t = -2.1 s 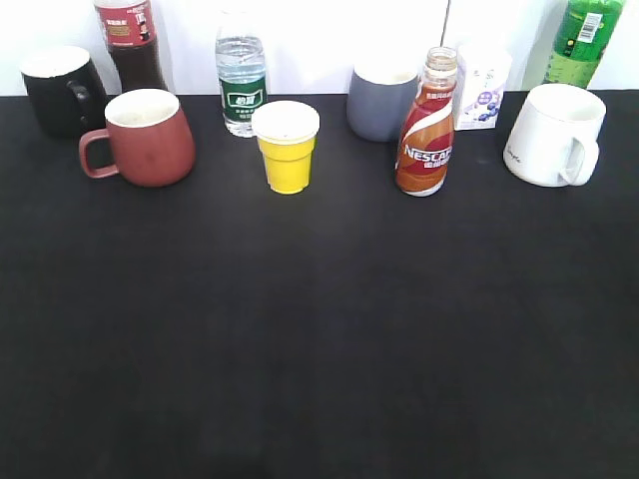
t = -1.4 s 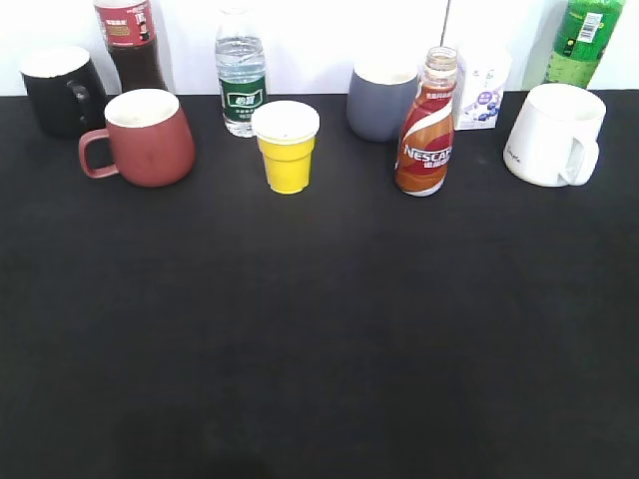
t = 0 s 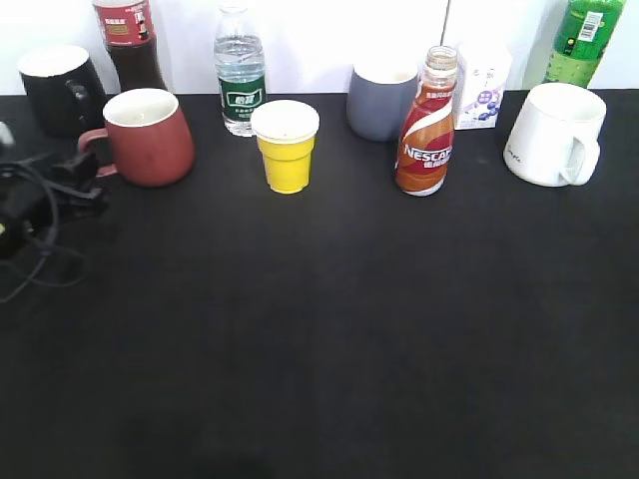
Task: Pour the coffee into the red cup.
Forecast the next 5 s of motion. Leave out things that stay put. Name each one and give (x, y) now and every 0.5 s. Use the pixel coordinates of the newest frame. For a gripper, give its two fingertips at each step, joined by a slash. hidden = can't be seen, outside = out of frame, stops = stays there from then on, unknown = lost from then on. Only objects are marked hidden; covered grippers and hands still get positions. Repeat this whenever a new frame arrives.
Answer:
red mug: (144, 139) (141, 138) (139, 137) (127, 162) (120, 177) (120, 178) (120, 178) (120, 178) (125, 183) (142, 203) (153, 223)
Nescafe coffee bottle: (427, 127) (427, 127) (427, 127) (427, 127) (427, 127) (427, 127) (428, 127) (430, 125) (432, 104) (348, 76) (247, 108)
robot's left gripper: (62, 162)/(92, 163) (78, 139)/(97, 139) (106, 135)/(110, 135) (68, 122)/(72, 123) (71, 150)/(75, 151) (71, 150)/(75, 151) (71, 150)/(75, 151) (71, 150)/(75, 151) (78, 153)/(81, 154) (106, 167)/(109, 170) (117, 176)/(120, 178)
robot's right gripper: outside outside outside outside outside (594, 144)/outside (427, 152)/(477, 147) (398, 153)/(452, 149) (394, 146)/(436, 141) (277, 123)/(322, 93) (257, 154)/(276, 99)

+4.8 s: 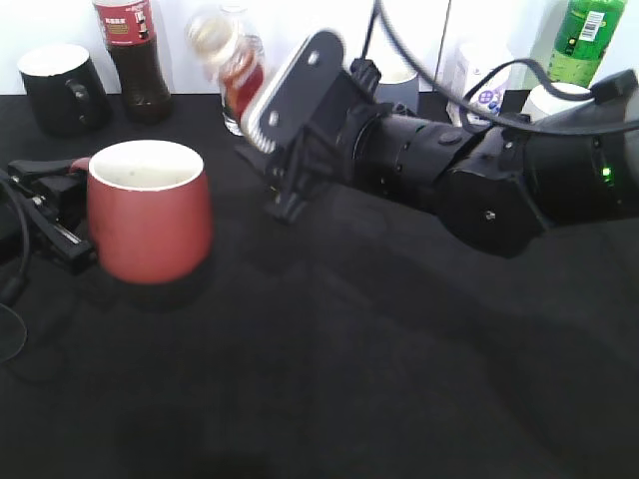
red mug: (147, 210) (159, 237) (161, 241) (163, 246) (164, 248) (164, 249) (164, 250) (165, 250) (165, 251) (165, 252) (158, 233)
Nescafe coffee bottle: (249, 88) (245, 129) (246, 125) (243, 120) (243, 118) (242, 116) (242, 116) (242, 115) (242, 115) (242, 115) (251, 100)
robot's left gripper: (106, 168)/(110, 170) (126, 183)/(130, 186) (128, 185)/(131, 188) (133, 188)/(135, 191) stops
robot's right gripper: (248, 147)/(279, 100) (265, 154)/(271, 95) (271, 129)/(268, 70) (270, 117)/(263, 57) (271, 114)/(263, 56) (270, 109)/(262, 50) stops

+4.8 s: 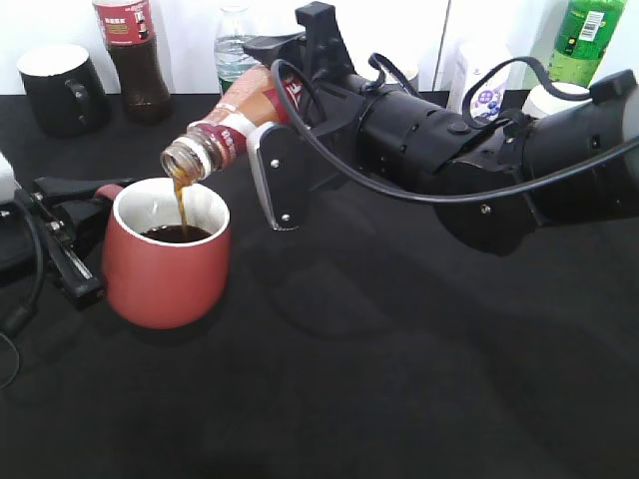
red mug: (165, 252) (150, 211) (136, 170) (132, 135) (164, 131) (161, 134) stops
Nescafe coffee bottle: (242, 115) (261, 84) (279, 53) (295, 24) (300, 7) (308, 14) (375, 18) (453, 48) (435, 118) stops
robot's left gripper: (133, 191)/(136, 195) (133, 191)/(136, 195) (97, 164)/(100, 166) (87, 110)/(90, 111) (118, 111)/(122, 113) (100, 120)/(119, 124) (61, 127)/(83, 134) (58, 161)/(80, 171) (58, 163)/(80, 173) (36, 223)/(60, 230) outside
robot's right gripper: (271, 105)/(259, 47) (268, 106)/(262, 45) (251, 90)/(297, 56) (252, 87)/(301, 66) (254, 70)/(305, 50) (254, 71)/(305, 50) (382, 47)/(431, 34) (403, 107)/(445, 97) (395, 139)/(445, 129) (443, 172)/(498, 160) (577, 289)/outside

